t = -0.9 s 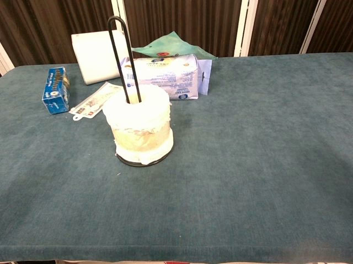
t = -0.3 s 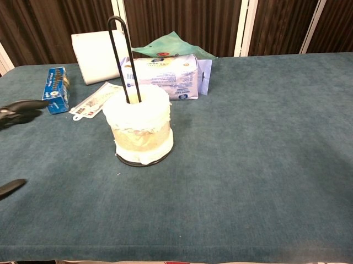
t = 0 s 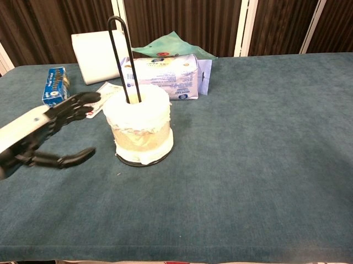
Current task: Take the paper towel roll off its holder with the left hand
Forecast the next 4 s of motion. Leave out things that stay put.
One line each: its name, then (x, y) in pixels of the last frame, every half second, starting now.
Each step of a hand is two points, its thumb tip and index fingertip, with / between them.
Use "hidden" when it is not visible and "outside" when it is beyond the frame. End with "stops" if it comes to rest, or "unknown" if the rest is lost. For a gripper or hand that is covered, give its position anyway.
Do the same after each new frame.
white paper towel roll: (140, 124) (145, 123) (144, 117) (148, 90) hidden (62, 10) (74, 81) (79, 123) (77, 127)
black wire towel holder: (135, 101) (141, 100) (137, 94) (150, 97) (162, 95) stops
left robot hand: (94, 150)/(100, 96) (138, 134)/(134, 90) (140, 125)/(132, 86) (142, 94)/(133, 57) outside outside (72, 120)/(68, 82) (69, 122)/(63, 79) outside

